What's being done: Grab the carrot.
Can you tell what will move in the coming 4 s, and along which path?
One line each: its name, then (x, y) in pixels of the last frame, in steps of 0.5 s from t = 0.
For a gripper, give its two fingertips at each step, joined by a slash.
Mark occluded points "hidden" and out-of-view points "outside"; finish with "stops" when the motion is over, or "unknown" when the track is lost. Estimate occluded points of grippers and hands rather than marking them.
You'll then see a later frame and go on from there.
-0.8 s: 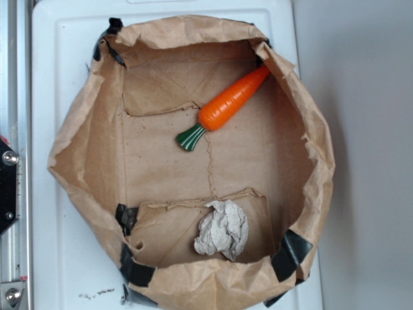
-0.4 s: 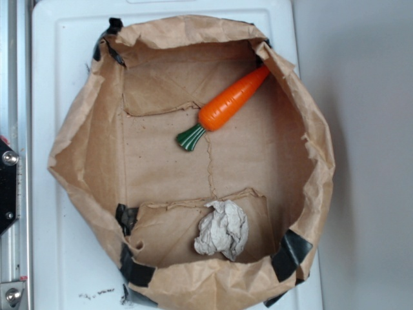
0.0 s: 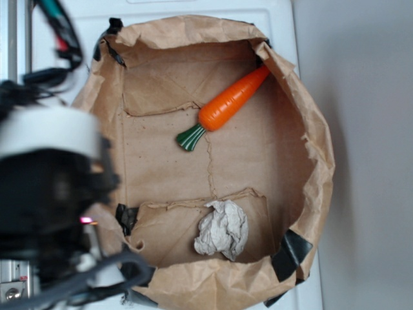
black robot gripper: (106, 249)/(90, 178) (156, 181)/(133, 112) (165, 163)/(139, 96) (165, 163)/(139, 96) (210, 146)/(187, 79) (224, 146)/(203, 79) (239, 145)/(218, 79) (246, 137)/(225, 80) (248, 128)/(231, 87)

